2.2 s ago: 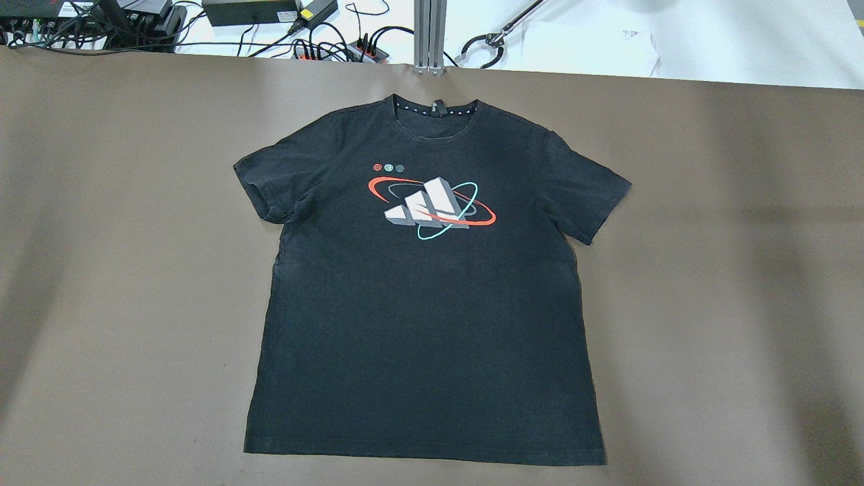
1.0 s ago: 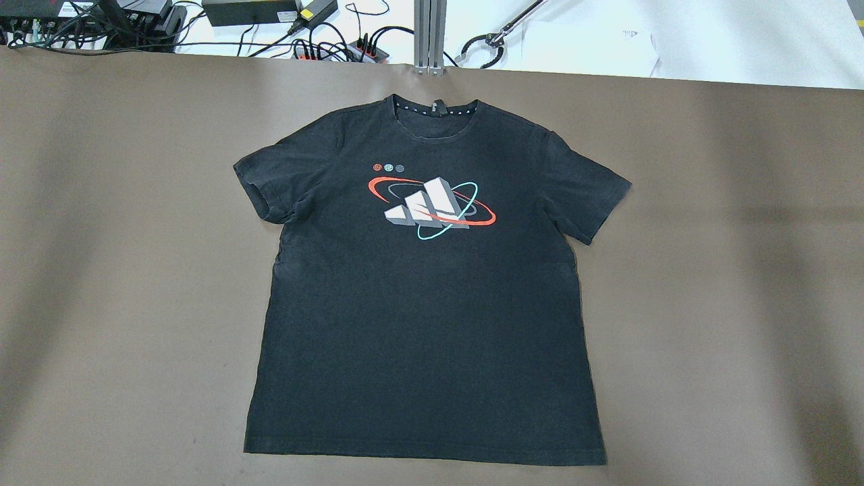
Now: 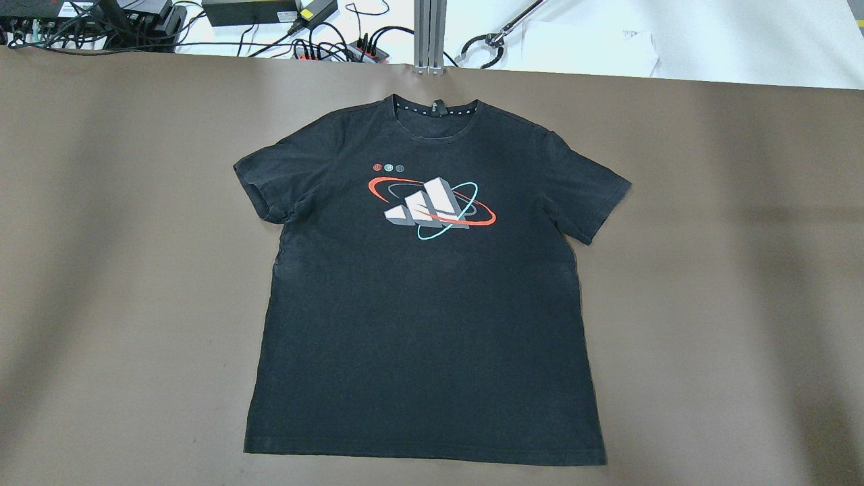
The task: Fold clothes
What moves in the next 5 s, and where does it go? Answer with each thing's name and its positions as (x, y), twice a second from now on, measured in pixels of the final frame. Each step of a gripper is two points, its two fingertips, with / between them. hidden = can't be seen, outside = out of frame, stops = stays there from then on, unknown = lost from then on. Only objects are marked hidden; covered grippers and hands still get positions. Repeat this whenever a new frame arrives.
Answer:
robot's left gripper: outside outside (21, 27)/(72, 60) (148, 81)/(188, 102) (193, 124)/(228, 141) (211, 146)/(244, 163) (227, 157)/(249, 168) (236, 162)/(250, 169) (247, 164)/(248, 164) (264, 150)/(265, 151) (330, 137)/(331, 137)
robot's right gripper: outside outside (839, 149)/outside (735, 158)/(783, 140) (689, 176)/(733, 161) (678, 181)/(721, 167) (673, 186)/(716, 171) stops

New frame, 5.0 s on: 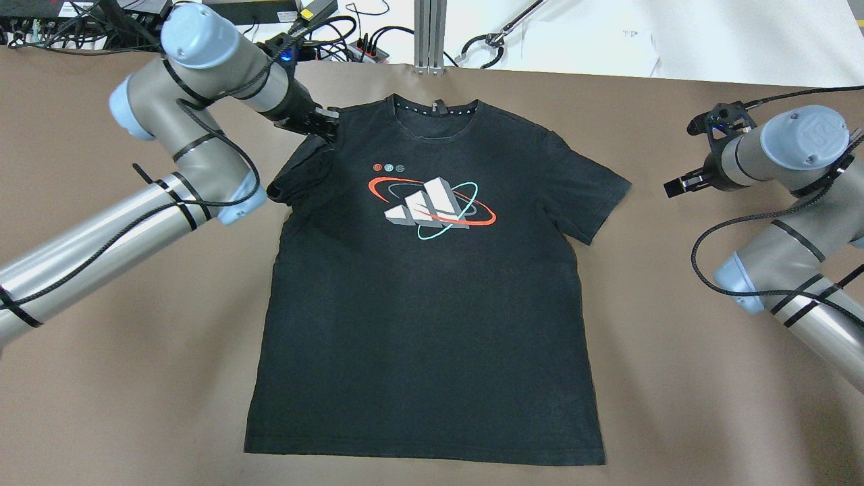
robot's left gripper: (334, 138)/(334, 138) (400, 176)/(400, 176) (405, 180)/(407, 180) (401, 169)/(436, 168) (397, 170)/(441, 169) (395, 171)/(439, 170) (393, 172)/(437, 171) (392, 170)/(436, 169) (386, 157)/(429, 156) (349, 140)/(391, 144) (337, 136)/(379, 140)
robot's right gripper: (672, 190)/(716, 175) (672, 190)/(716, 175) (673, 190)/(716, 175) (655, 181)/(698, 170) (629, 171)/(668, 170) (614, 178)/(651, 180) (612, 179)/(642, 181) (614, 182)/(622, 182) (600, 166)/(601, 166) (533, 135)/(533, 135) (482, 162)/(482, 162)

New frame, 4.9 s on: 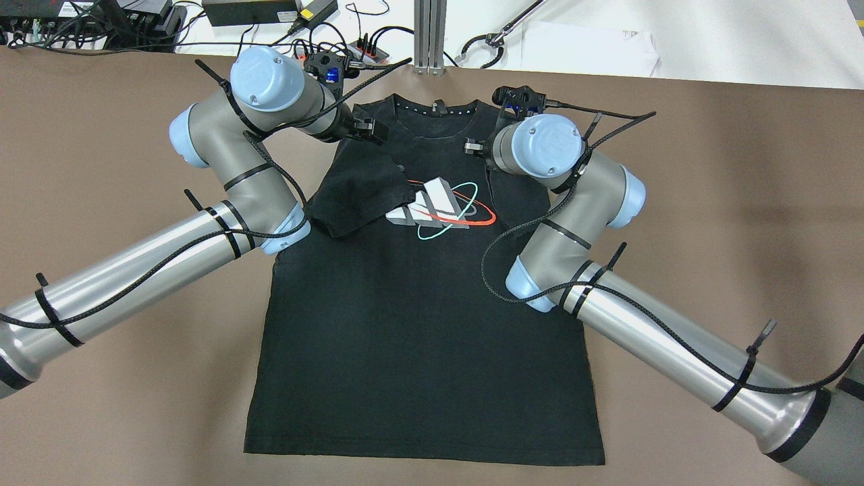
robot's left gripper: (338, 135)/(381, 140) (335, 136)/(377, 141) (340, 130)/(383, 134) (319, 162)/(362, 158) (291, 258)/(333, 245) (275, 388)/(318, 374) (236, 437)/(281, 423) (230, 448)/(275, 435) (246, 448)/(268, 442) (249, 447)/(263, 443) (258, 444)/(259, 443)
robot's right gripper: (486, 155)/(486, 155) (470, 178)/(473, 178) (458, 173)/(486, 176) (487, 206)/(532, 210) (520, 288)/(565, 300) (561, 386)/(602, 404) (558, 433)/(597, 455) (557, 434)/(596, 456) (557, 434)/(596, 455) (560, 434)/(599, 455) (584, 436)/(623, 456)

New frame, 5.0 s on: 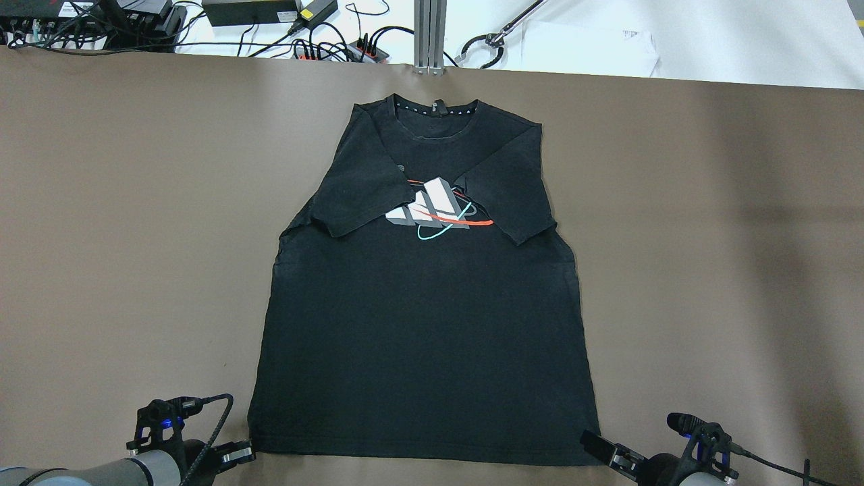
black printed T-shirt: (428, 293) (428, 293) (428, 293) (428, 293) (428, 292) (431, 279) (431, 288) (427, 332) (412, 362) (410, 356) (409, 325)
robot's left gripper: (258, 444)/(259, 443) (259, 443)/(261, 443) (260, 443)/(261, 443) (260, 443)/(261, 442) (257, 439)/(259, 439) (254, 381)/(256, 381) (279, 344)/(281, 343) (262, 483)/(264, 484) outside (234, 364)/(236, 364) (215, 276)/(216, 275)
robot's right gripper: (584, 436)/(624, 456) (593, 439)/(616, 450) (590, 446)/(605, 453) (589, 451)/(602, 456) (589, 450)/(590, 450) (582, 402)/(583, 402) (589, 351)/(590, 351) outside outside (614, 423)/(615, 423) (605, 323)/(606, 323)

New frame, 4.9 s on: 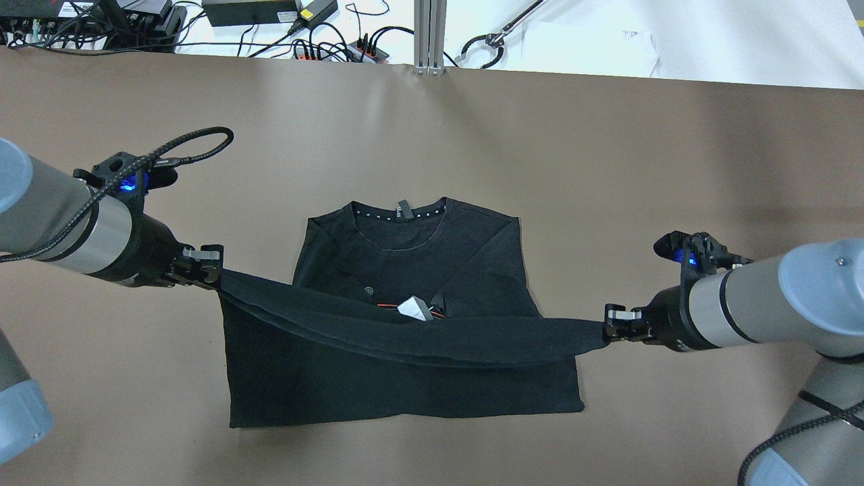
black printed T-shirt: (409, 327) (408, 317) (409, 311) stops
robot's left gripper: (218, 285)/(220, 285) (226, 252)/(228, 252) (250, 238)/(252, 237) (267, 231)/(269, 231) (273, 225)/(275, 225) (228, 223)/(258, 222) (198, 277)/(240, 279) (214, 338)/(254, 342) (230, 362)/(268, 367) (253, 375)/(267, 377) (249, 373)/(251, 373)
robot's right gripper: (606, 338)/(607, 338) (597, 283)/(598, 283) (585, 261)/(586, 262) (570, 251)/(571, 252) (557, 245)/(558, 246) (538, 239)/(576, 240) stops

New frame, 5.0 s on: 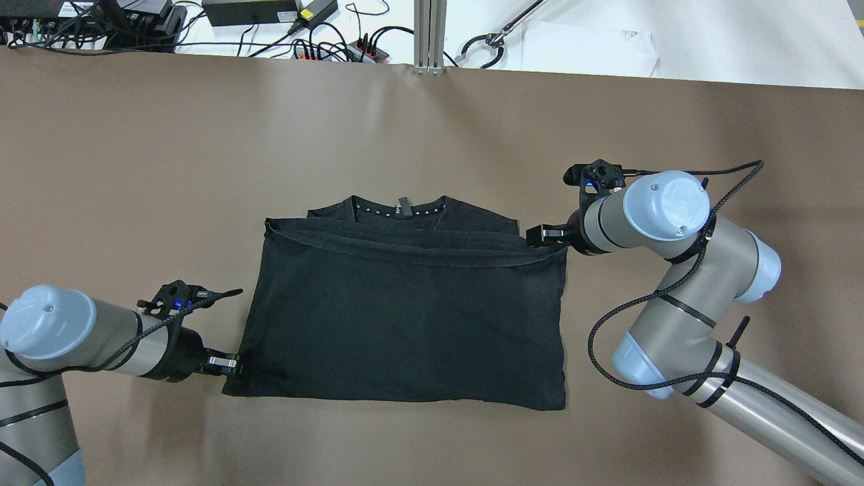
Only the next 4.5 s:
black printed T-shirt: (404, 308) (401, 283) (400, 260) (400, 236) (398, 223) stops
robot's left gripper: (248, 372)/(250, 372) (238, 282)/(240, 282) (273, 166)/(275, 166) (312, 110)/(315, 111) (302, 96)/(318, 100) (268, 75)/(309, 86) (262, 82)/(303, 94) (259, 86)/(300, 98) stops
robot's right gripper: (535, 243)/(579, 243) (535, 243)/(580, 243) (535, 243)/(579, 243) (535, 242)/(579, 243) (534, 242)/(578, 243) (513, 242)/(556, 252) (483, 249)/(516, 273) (475, 260)/(504, 283) (467, 273)/(488, 290) (476, 283)/(477, 284)

